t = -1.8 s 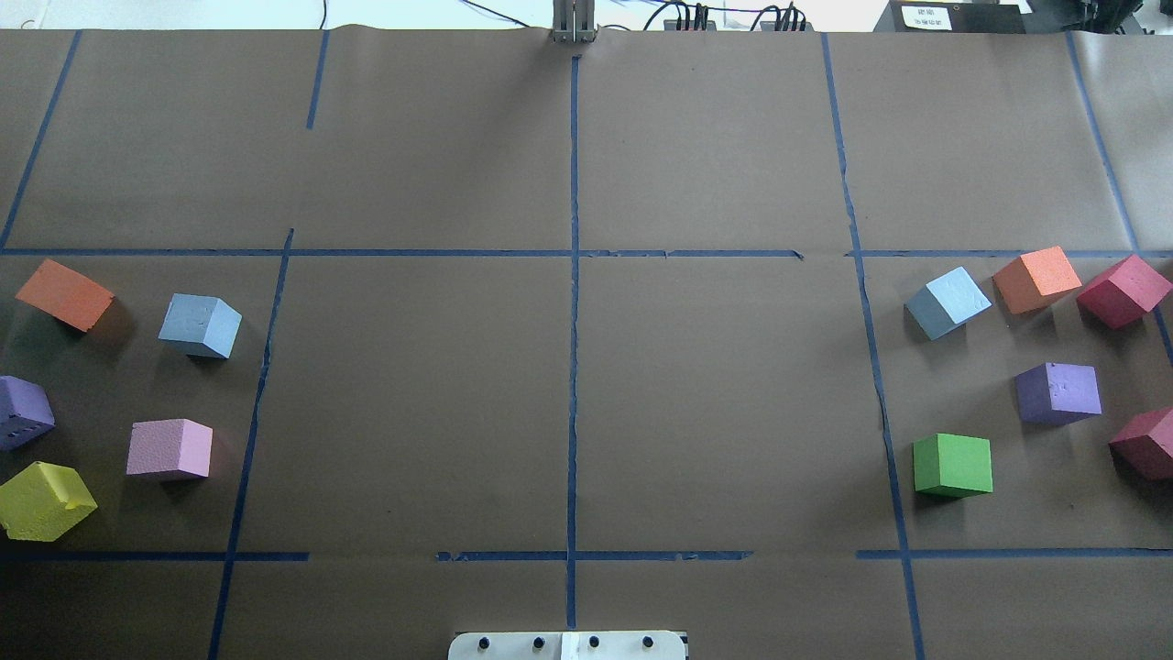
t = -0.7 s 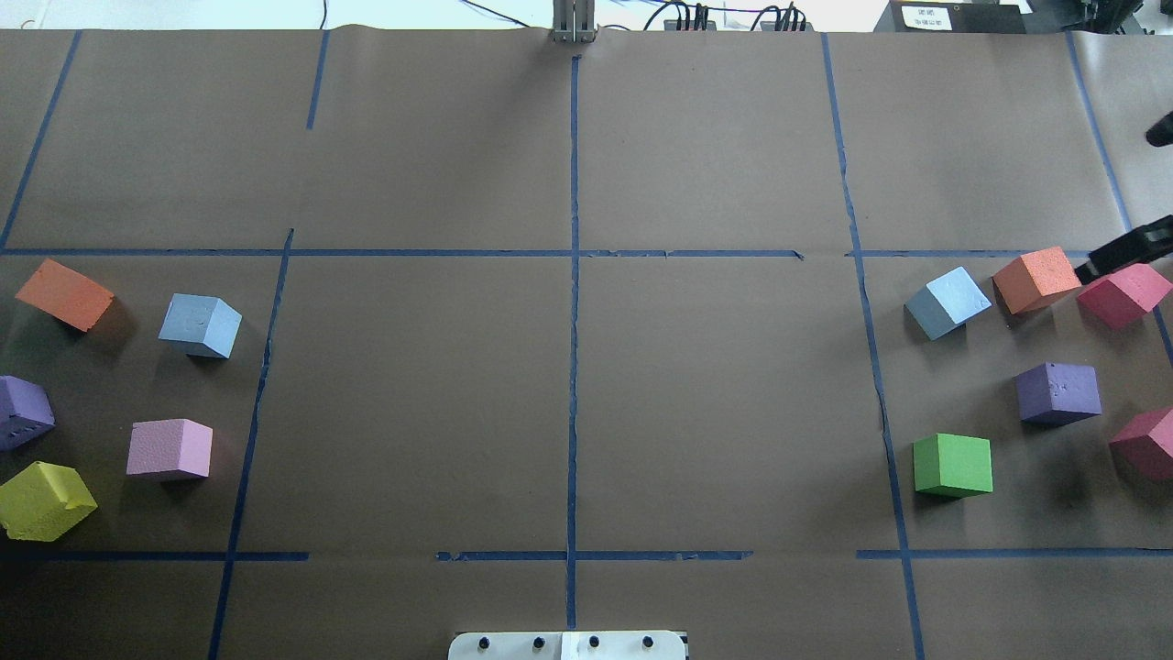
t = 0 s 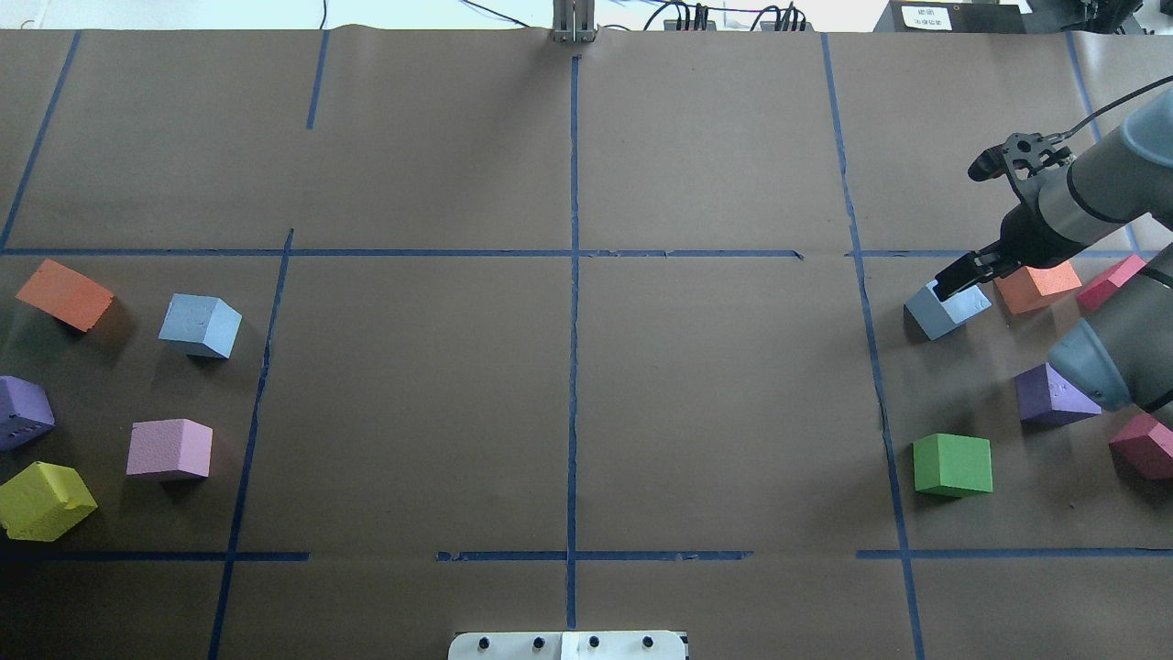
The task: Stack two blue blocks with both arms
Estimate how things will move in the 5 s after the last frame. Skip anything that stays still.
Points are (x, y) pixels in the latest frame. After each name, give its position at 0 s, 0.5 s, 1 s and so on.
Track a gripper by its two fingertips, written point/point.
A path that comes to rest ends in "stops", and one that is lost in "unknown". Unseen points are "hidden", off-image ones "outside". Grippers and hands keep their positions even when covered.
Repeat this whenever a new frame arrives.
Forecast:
light blue block: (948, 302) (948, 302) (929, 295) (817, 276) (662, 277) (586, 297) (575, 303) stops
robot's right gripper: (938, 293)/(994, 272) (921, 311)/(974, 290) (913, 312)/(948, 297) (806, 279)/(844, 273) (627, 273)/(668, 276) (564, 298)/(604, 303) (539, 298)/(595, 305) (537, 257)/(605, 268) (667, 221)/(737, 221) (917, 219)/(981, 201) (1171, 256)/outside

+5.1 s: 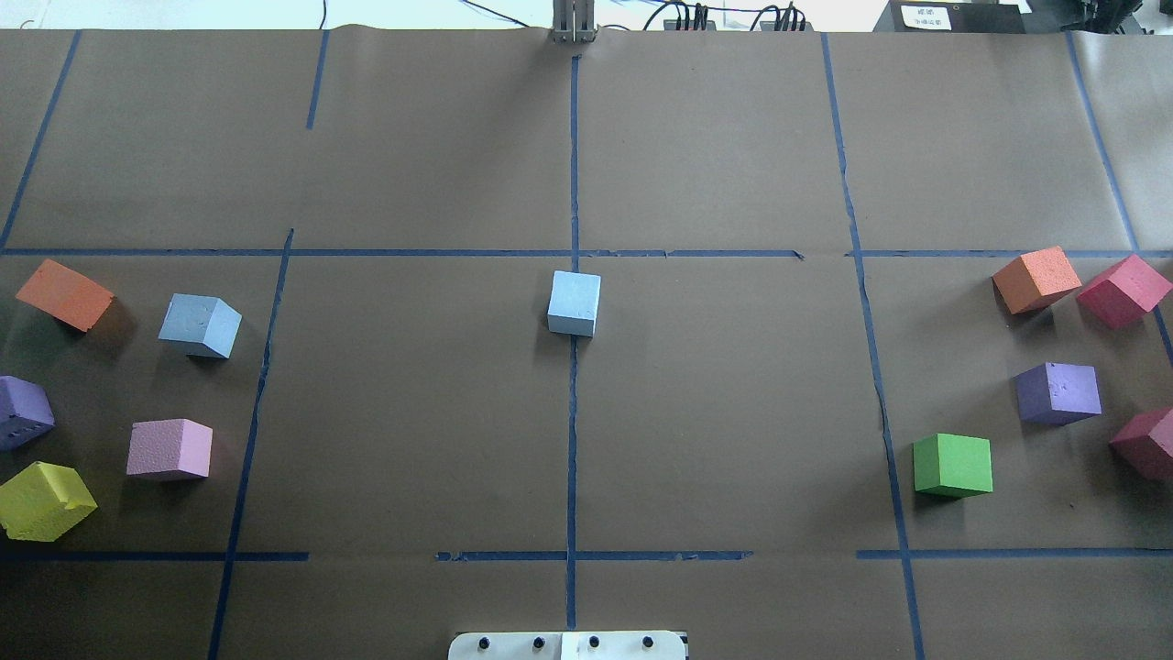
light blue block: (200, 326) (200, 326) (200, 326) (201, 326) (209, 323) (217, 321) (248, 307) (372, 272) (486, 259) (551, 278) (573, 288)
robot's left gripper: outside outside/(34, 243) (101, 283)/(167, 296) (141, 312)/(206, 325) (159, 321)/(224, 330) (173, 331)/(234, 340) (225, 316)/(261, 322) (329, 259)/(370, 264) (481, 267)/(522, 271) (544, 285)/(583, 291) (552, 299)/(590, 305)

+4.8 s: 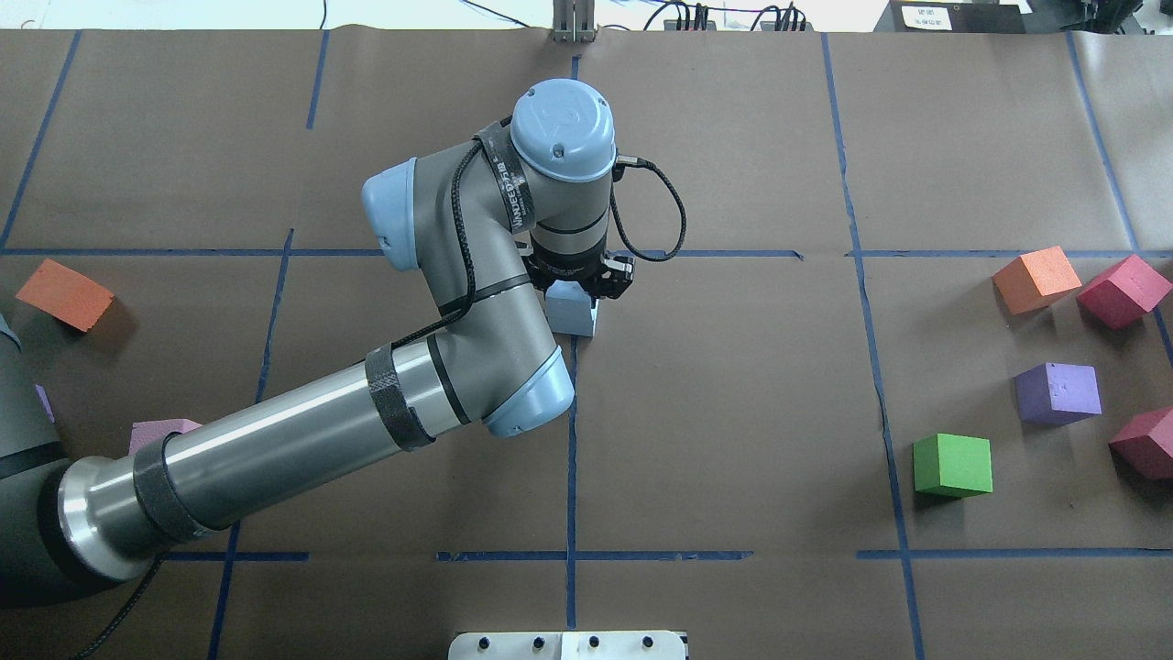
robot's left gripper: (551, 295)/(590, 301) (550, 298)/(594, 305) (534, 260)/(606, 266) (408, 229)/(480, 239) (119, 203)/(184, 231) outside outside outside stops

